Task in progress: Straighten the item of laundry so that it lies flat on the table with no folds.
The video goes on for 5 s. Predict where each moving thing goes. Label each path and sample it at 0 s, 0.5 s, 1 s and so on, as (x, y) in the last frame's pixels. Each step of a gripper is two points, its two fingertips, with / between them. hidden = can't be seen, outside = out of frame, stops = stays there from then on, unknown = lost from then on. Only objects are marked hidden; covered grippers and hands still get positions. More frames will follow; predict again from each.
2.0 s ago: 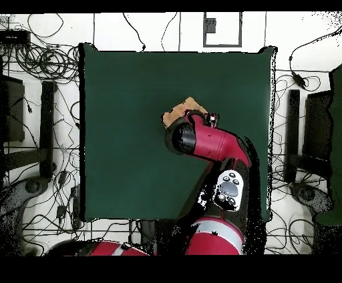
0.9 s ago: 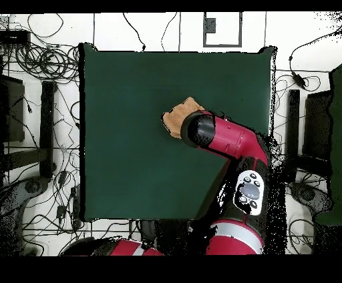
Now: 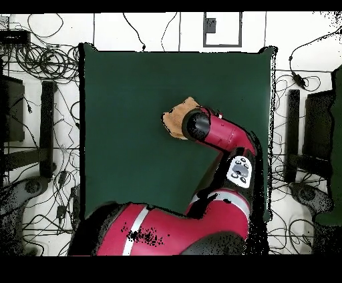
orange towel: (190, 121) (190, 121) (190, 121) (190, 121) (190, 121) (190, 121) (190, 121) (189, 121) (184, 125) stops
gripper: (209, 111)/(219, 114) (209, 110)/(219, 113) (209, 110)/(219, 114) (209, 111)/(218, 116) (213, 110)/(222, 115) (211, 110)/(220, 116) (206, 110)/(215, 115) (203, 113)/(212, 118) (198, 118)/(207, 123) stops

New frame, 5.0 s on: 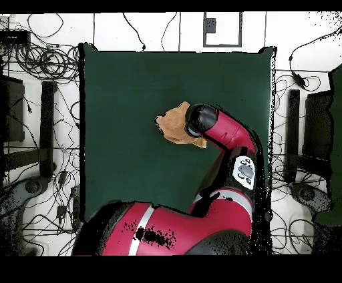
orange towel: (184, 125) (184, 125) (184, 125) (184, 125) (184, 125) (184, 125) (181, 126) (176, 128) (168, 132) (153, 135) (145, 133)
gripper: (198, 118)/(207, 124) (199, 118)/(208, 123) (199, 118)/(207, 123) (202, 120)/(202, 120) (202, 120)/(202, 120) (202, 120)/(202, 120) (203, 118)/(203, 118) (197, 117)/(197, 117) (177, 122)/(177, 122) (156, 126)/(156, 126) (149, 120)/(149, 120)

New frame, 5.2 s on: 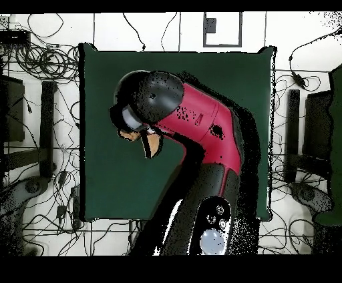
orange towel: (142, 132) (129, 136) (115, 139) (94, 136) (75, 129) (69, 122) (94, 117) (126, 120) (160, 135) (196, 142) (214, 144)
gripper: (145, 119)/(145, 119) (125, 124)/(125, 124) (113, 128)/(114, 129) (90, 124)/(90, 124) (66, 118)/(66, 119) (69, 112)/(69, 112) (114, 118)/(114, 119) (158, 140)/(158, 141) (193, 157)/(193, 157) (240, 154)/(240, 157) (243, 132)/(245, 146)

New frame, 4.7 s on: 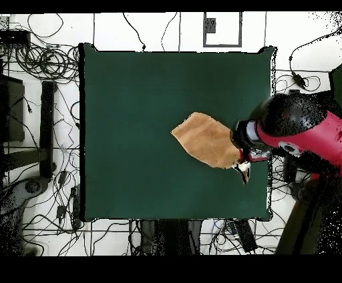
orange towel: (210, 142) (216, 145) (219, 146) stops
gripper: (243, 146)/(245, 157) (240, 126)/(242, 140) (232, 111)/(235, 124) (228, 86)/(230, 100) (217, 81)/(220, 94) (210, 80)/(212, 93) (202, 82)/(204, 94) (195, 91)/(197, 103) (189, 101)/(191, 112) (182, 119)/(185, 130) (181, 124)/(184, 134)

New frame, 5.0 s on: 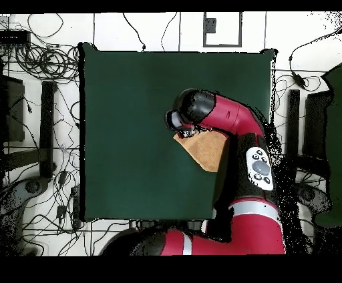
gripper: (182, 122)/(185, 133) (191, 106)/(194, 116) (195, 105)/(198, 115) (192, 114)/(195, 124) (192, 118)/(195, 128) (192, 120)/(195, 131) (195, 128)/(198, 138) (193, 131)/(195, 141) (192, 131)/(194, 140) (191, 135)/(191, 135) (191, 136)/(191, 136)

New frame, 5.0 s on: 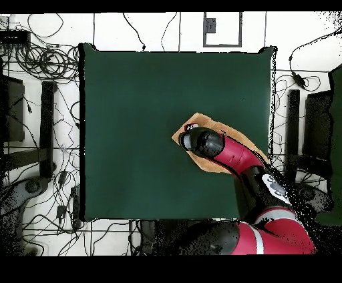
orange towel: (218, 146) (218, 146) (218, 146) (218, 146) (218, 146) (218, 146) (218, 146) (218, 146) (215, 147) (212, 148) (211, 149)
gripper: (191, 135)/(191, 135) (186, 135)/(186, 135) (176, 138)/(176, 138) (178, 134)/(181, 142) (194, 128)/(196, 139) (198, 132)/(200, 141) (199, 131)/(199, 141) (198, 131)/(199, 141) (194, 132)/(195, 142) (189, 134)/(190, 144) (189, 140)/(189, 142)

